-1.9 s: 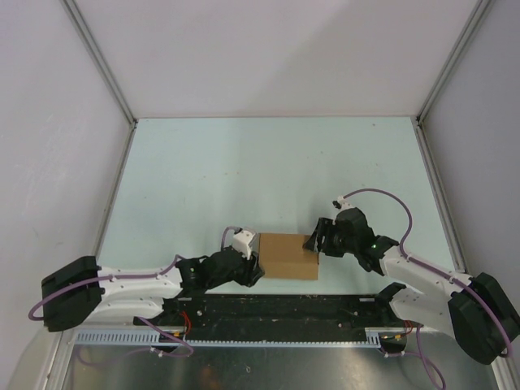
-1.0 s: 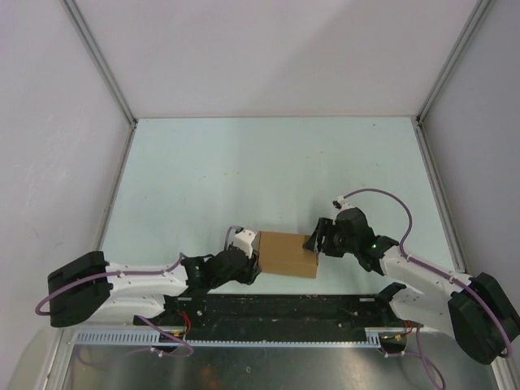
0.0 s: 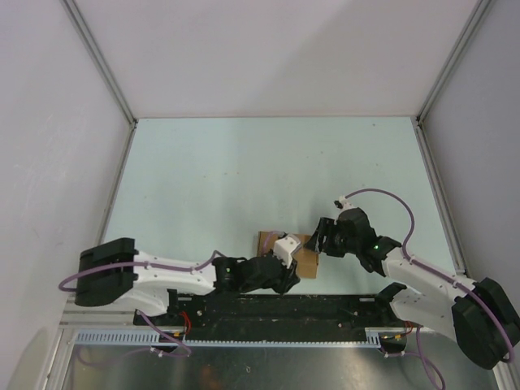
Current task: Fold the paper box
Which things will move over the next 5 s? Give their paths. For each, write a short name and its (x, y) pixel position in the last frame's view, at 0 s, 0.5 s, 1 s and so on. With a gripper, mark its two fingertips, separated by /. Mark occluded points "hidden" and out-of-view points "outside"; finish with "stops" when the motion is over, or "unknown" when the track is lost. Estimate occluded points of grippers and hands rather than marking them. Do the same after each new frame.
brown cardboard box: (288, 254) (288, 254) (288, 254) (287, 254) (287, 253) (287, 254) (287, 255) (288, 257) (291, 268) (292, 273) (292, 274)
robot's left gripper: (295, 275)/(299, 279) (307, 275)/(311, 279) (308, 273)/(312, 276) (306, 270)/(310, 273) (306, 253)/(314, 259) (270, 208)/(279, 211) (282, 212)/(289, 215) (287, 227)/(294, 230) (282, 239)/(288, 242) stops
robot's right gripper: (305, 245)/(318, 248) (306, 245)/(318, 248) (306, 246)/(319, 249) (307, 247)/(319, 250) (315, 236)/(328, 239) (332, 251)/(332, 251) (326, 265)/(326, 265) (319, 264)/(319, 264) stops

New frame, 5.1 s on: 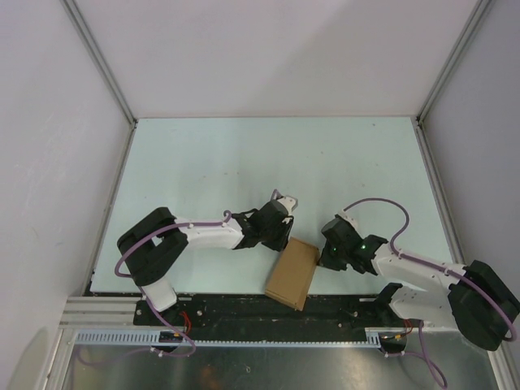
brown cardboard box: (292, 274) (290, 274) (293, 275) (293, 275) (292, 267) (291, 258) (290, 249) stops
robot's left gripper: (281, 243)/(287, 246) (281, 243)/(287, 246) (282, 245)/(288, 247) (282, 245)/(288, 248) (282, 245)/(288, 248) (282, 244)/(287, 247) (278, 220)/(284, 222) (256, 229)/(262, 231) (261, 244)/(268, 246) (262, 256)/(268, 258) (265, 260)/(271, 262)
robot's right gripper: (318, 263)/(318, 263) (315, 263)/(315, 263) (322, 253)/(322, 253) (326, 257)/(326, 257) (319, 261)/(319, 261) (318, 258)/(318, 258) (315, 232)/(315, 232) (316, 239)/(316, 239) (310, 263)/(310, 263) (302, 269)/(302, 269) (303, 272)/(303, 272)

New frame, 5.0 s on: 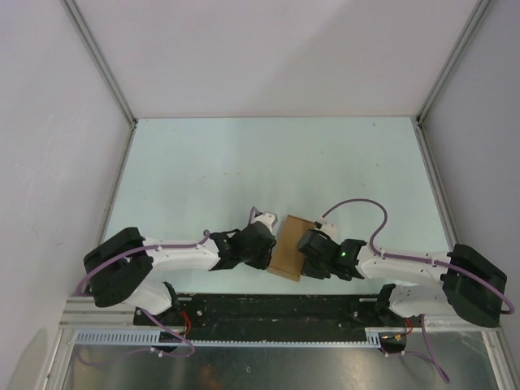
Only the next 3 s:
robot's left gripper: (265, 260)/(271, 262) (266, 261)/(272, 263) (267, 261)/(272, 264) (267, 263)/(272, 265) (267, 265)/(273, 267) (254, 266)/(267, 270) (223, 240)/(249, 243)
robot's right gripper: (303, 272)/(303, 272) (305, 275)/(305, 275) (302, 283)/(302, 283) (303, 280)/(303, 280) (305, 278)/(305, 278) (318, 268)/(324, 269) (328, 240)/(351, 249)

